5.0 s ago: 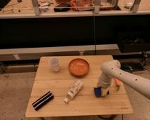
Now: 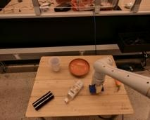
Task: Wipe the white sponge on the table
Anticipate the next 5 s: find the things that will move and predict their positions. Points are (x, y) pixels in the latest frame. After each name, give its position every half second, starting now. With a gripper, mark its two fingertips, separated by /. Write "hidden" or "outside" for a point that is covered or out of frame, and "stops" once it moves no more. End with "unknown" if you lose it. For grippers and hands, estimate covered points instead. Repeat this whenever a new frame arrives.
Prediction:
blue and white sponge: (96, 89) (96, 89) (96, 90) (96, 90) (96, 90) (96, 91) (96, 91) (96, 91) (96, 88) (96, 86) (97, 86)
robot's right gripper: (94, 90)/(94, 89) (97, 90)/(96, 89) (97, 90)/(96, 89) (98, 93)/(96, 89) (96, 92)/(95, 91) (95, 92)/(94, 91) (95, 92)/(94, 91) (94, 92)/(93, 91) (94, 89)/(93, 88) (95, 86)/(94, 85) (96, 87)/(95, 85)

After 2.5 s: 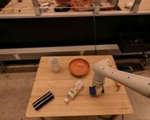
blue and white sponge: (96, 91) (96, 91) (96, 91) (96, 88) (96, 86) (97, 86) (100, 90) (99, 97) (94, 99) (90, 95) (92, 94)
robot's right gripper: (95, 92)/(94, 91) (95, 92)/(94, 91) (94, 92)/(93, 91) (94, 89)/(93, 88) (95, 86)/(94, 85) (96, 87)/(95, 85) (101, 91)/(100, 89) (101, 99)/(100, 97) (93, 101)/(92, 100) (89, 96)/(88, 94) (92, 91)/(91, 90)

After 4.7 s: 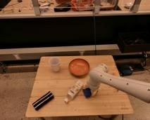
blue and white sponge: (90, 92) (94, 96) (99, 100) (101, 103) (91, 104) (89, 95) (95, 92) (104, 95) (102, 104) (95, 102) (92, 97)
robot's right gripper: (89, 93)/(87, 92) (97, 91)/(95, 90) (105, 96)/(104, 95) (99, 105)/(98, 104) (91, 105)/(90, 103) (88, 96)/(87, 95) (94, 91)/(93, 90) (103, 96)/(102, 95) (102, 107)/(101, 105) (93, 103)/(92, 101) (87, 97)/(85, 96)

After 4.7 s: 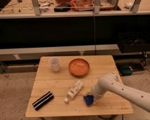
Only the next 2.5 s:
blue and white sponge: (91, 100) (92, 95) (97, 93) (104, 99) (101, 108) (91, 104)
robot's right gripper: (90, 100)/(88, 99) (88, 94)/(86, 93) (97, 93)/(96, 91) (104, 101)/(103, 99) (100, 109)/(99, 108) (90, 104)/(89, 102)

